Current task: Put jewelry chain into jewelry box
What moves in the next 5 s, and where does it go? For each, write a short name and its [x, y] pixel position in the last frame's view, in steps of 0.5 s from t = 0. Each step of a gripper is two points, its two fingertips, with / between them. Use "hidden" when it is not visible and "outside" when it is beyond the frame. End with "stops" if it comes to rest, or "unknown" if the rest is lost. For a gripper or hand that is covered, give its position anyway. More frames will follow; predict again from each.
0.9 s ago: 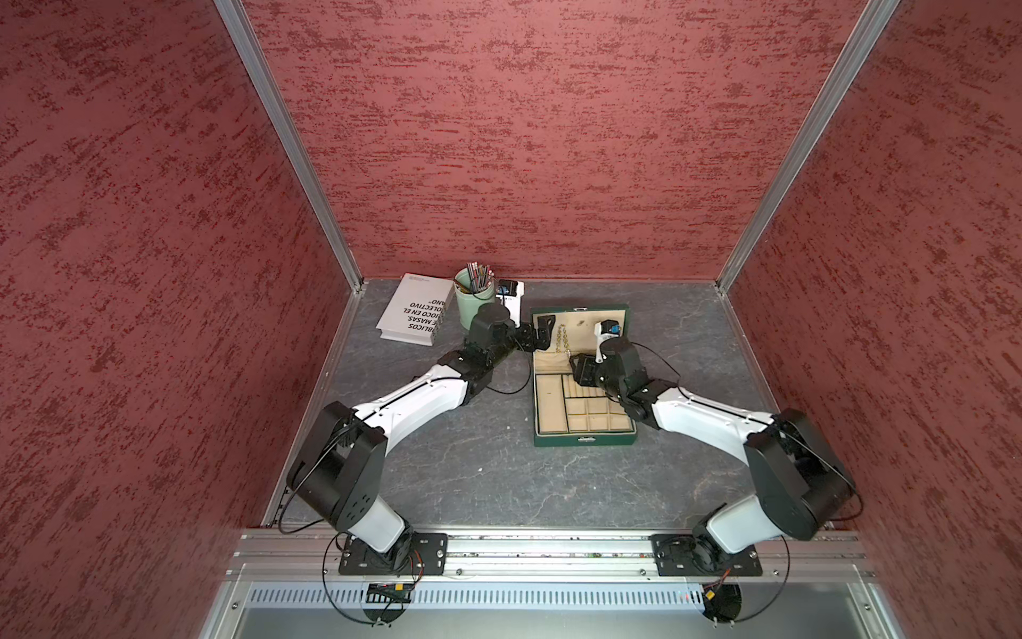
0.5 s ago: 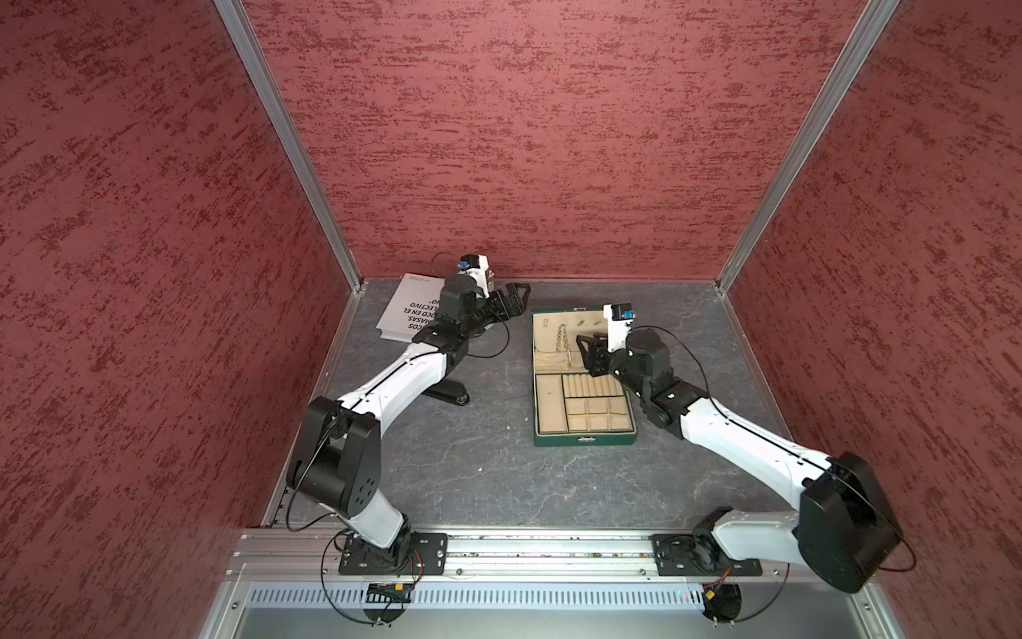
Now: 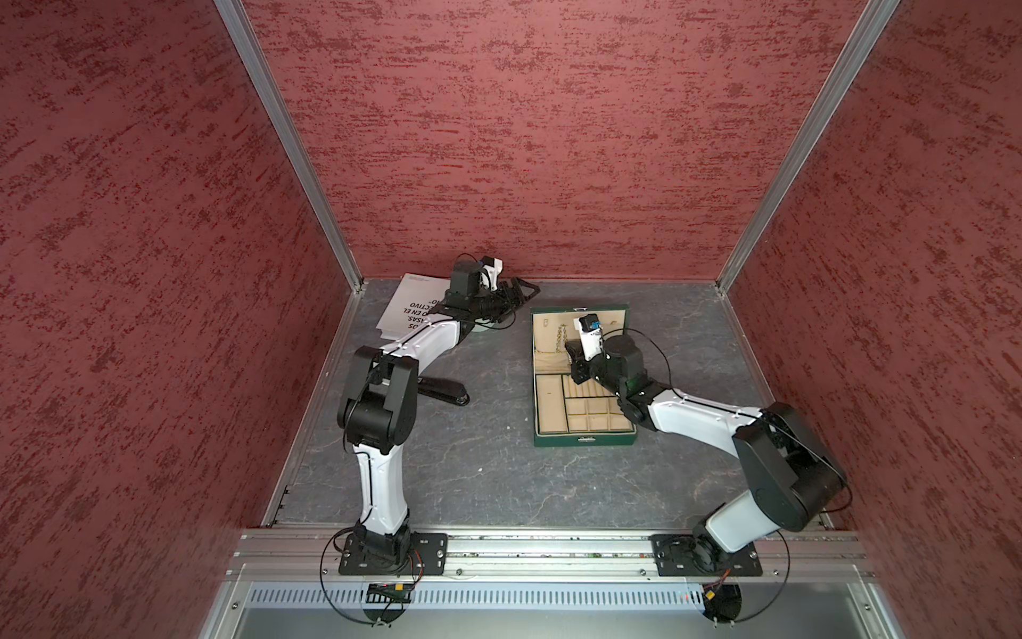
robot's left gripper: [523, 303]/[539, 290] [541, 297]/[550, 290] [552, 302]/[557, 297] [555, 305]/[559, 300] stops
robot's right gripper: [567, 344]/[568, 343] [565, 334]/[566, 334] [566, 326]/[567, 326] [566, 326]/[567, 325] [566, 324]/[567, 324] [567, 323]/[567, 323] [569, 319]/[570, 319] [578, 321]/[582, 320] [579, 323]/[583, 323] [571, 321]/[575, 322] [569, 315]/[572, 315]

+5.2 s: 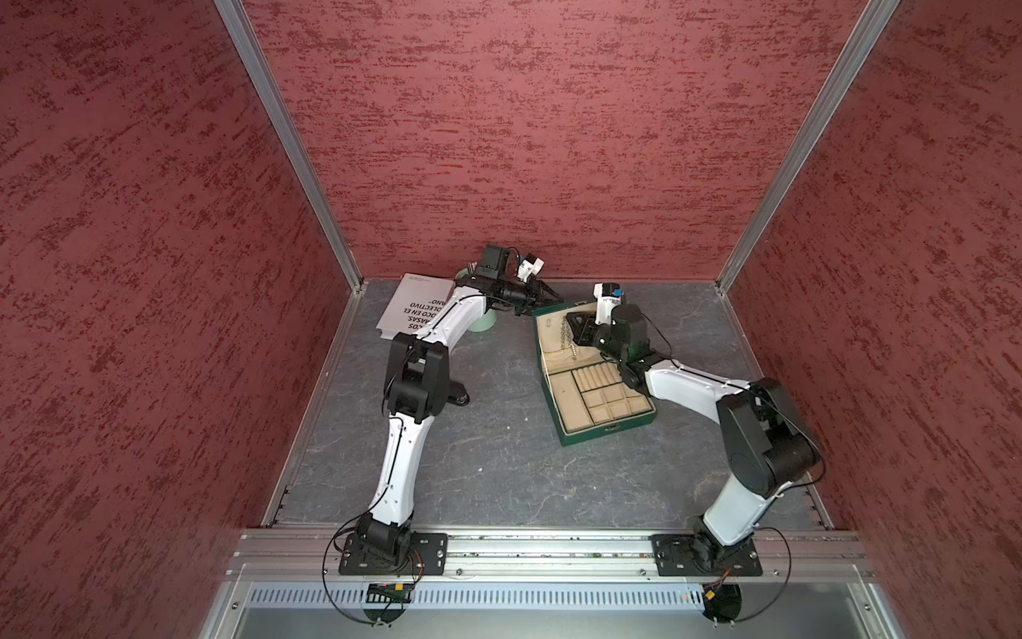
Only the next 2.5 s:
robot's left gripper: [559, 305]/[564, 301] [559, 306]/[564, 301] [551, 306]/[561, 297] [507, 286]/[535, 274] [438, 347]/[480, 348] [404, 357]/[441, 356]
robot's right gripper: [568, 315]/[572, 315] [577, 319]/[582, 319] [580, 326]/[586, 326] [629, 323]/[665, 333] [659, 342]/[703, 353] [651, 369]/[691, 371]

